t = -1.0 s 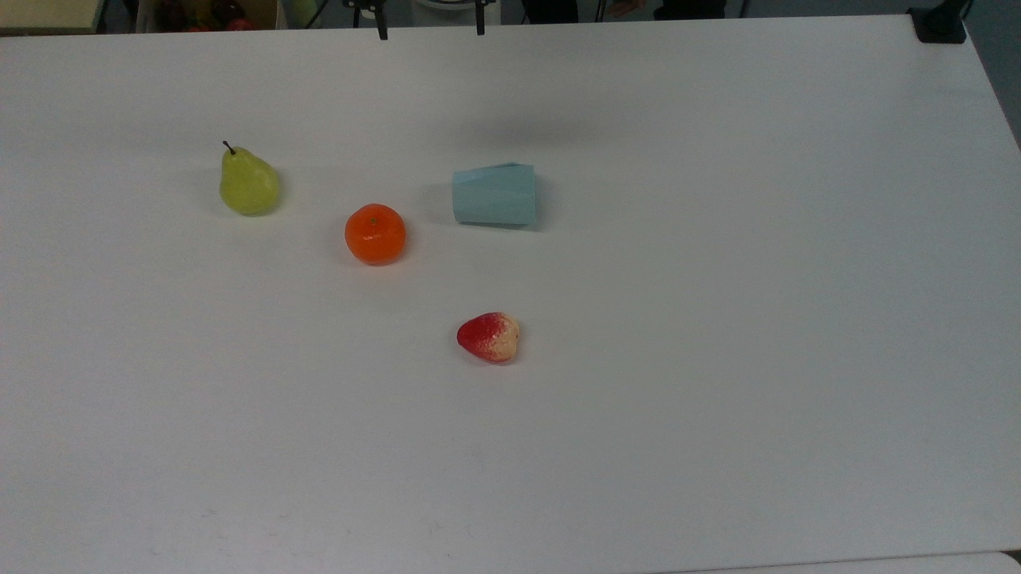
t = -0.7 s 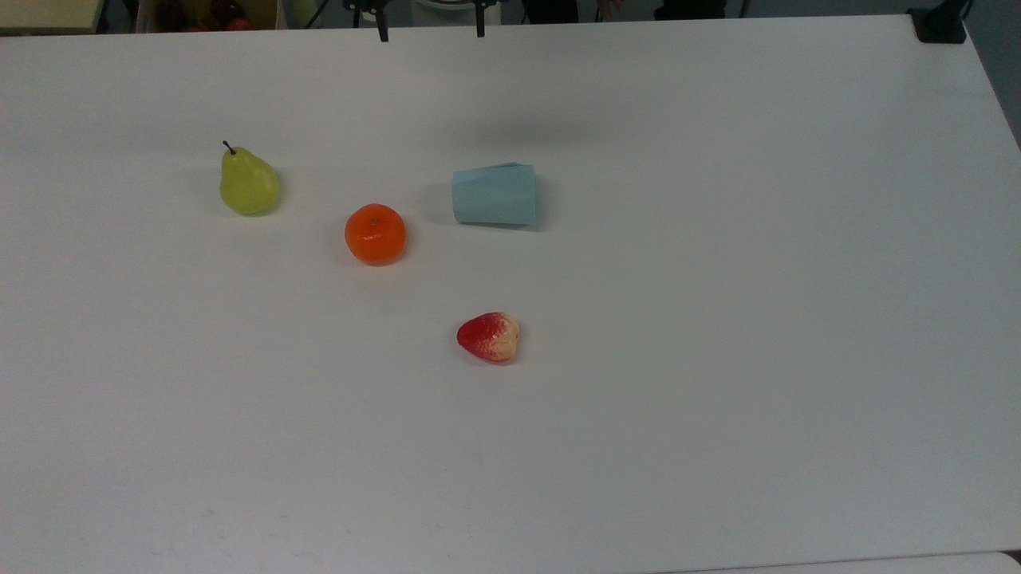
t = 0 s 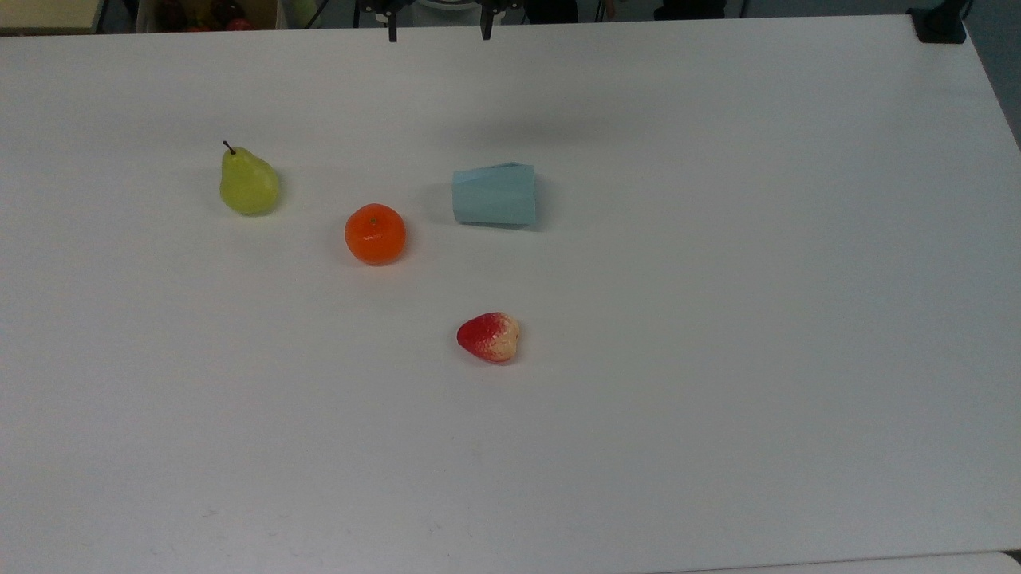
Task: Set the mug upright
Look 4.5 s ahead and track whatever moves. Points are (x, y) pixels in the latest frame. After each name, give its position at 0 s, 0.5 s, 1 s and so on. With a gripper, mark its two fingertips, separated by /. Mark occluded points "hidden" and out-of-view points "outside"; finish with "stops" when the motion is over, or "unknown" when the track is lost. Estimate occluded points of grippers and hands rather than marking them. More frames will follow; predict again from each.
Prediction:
light blue faceted mug: (495, 195) (495, 195) (495, 195) (495, 195) (488, 196) (483, 188) (499, 182) (538, 182) (550, 210) (550, 210)
gripper: (392, 36)/(477, 34) (468, 54)/(542, 63) (514, 109)/(567, 131) (504, 157)/(541, 183) (473, 175)/(499, 197) (466, 177)/(471, 181) (460, 163)/(465, 166) (507, 176)/(514, 176) (523, 216)/(529, 214) (516, 222)/(534, 214)

